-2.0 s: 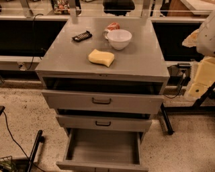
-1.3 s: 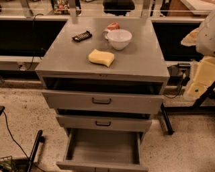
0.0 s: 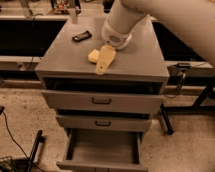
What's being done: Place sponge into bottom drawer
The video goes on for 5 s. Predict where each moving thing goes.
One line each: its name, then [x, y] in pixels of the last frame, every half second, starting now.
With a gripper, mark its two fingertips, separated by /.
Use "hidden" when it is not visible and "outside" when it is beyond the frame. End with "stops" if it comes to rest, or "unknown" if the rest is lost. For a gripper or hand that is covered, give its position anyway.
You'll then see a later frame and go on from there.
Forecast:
yellow sponge: [101, 58] [101, 58] [101, 58] [101, 58] [101, 58] [98, 58] [95, 59] [95, 59] [93, 61] [92, 67] [91, 80]
robot gripper with yellow fingers: [99, 74]/[105, 32] [98, 74]/[105, 33] [100, 77]/[109, 40] [97, 76]/[109, 42] [94, 73]/[109, 42] [95, 71]/[104, 50] [95, 68]/[100, 57] [95, 68]/[100, 57] [94, 71]/[98, 59] [93, 79]/[97, 65] [93, 91]/[96, 76]

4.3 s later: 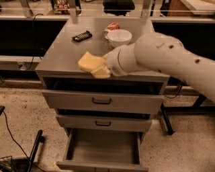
yellow sponge: [92, 63] [91, 75] [91, 88] [92, 99] [99, 109] [106, 119] [110, 128] [111, 137] [112, 141] [118, 146] [120, 150]
robot gripper with yellow fingers: [93, 75]/[97, 61] [93, 87]/[96, 72] [92, 99]/[96, 84] [94, 110]/[98, 94] [101, 119]/[104, 103] [109, 128]/[111, 113] [112, 137]/[114, 121] [113, 145]/[114, 130] [114, 148]/[115, 134] [119, 153]/[120, 140] [122, 158]/[123, 145]

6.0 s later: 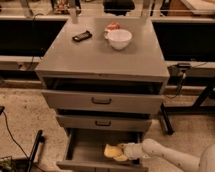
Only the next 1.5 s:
robot gripper with yellow fingers: [114, 158]/[116, 146] [112, 158]/[114, 145] [111, 165]/[117, 140] [113, 167]/[119, 139]

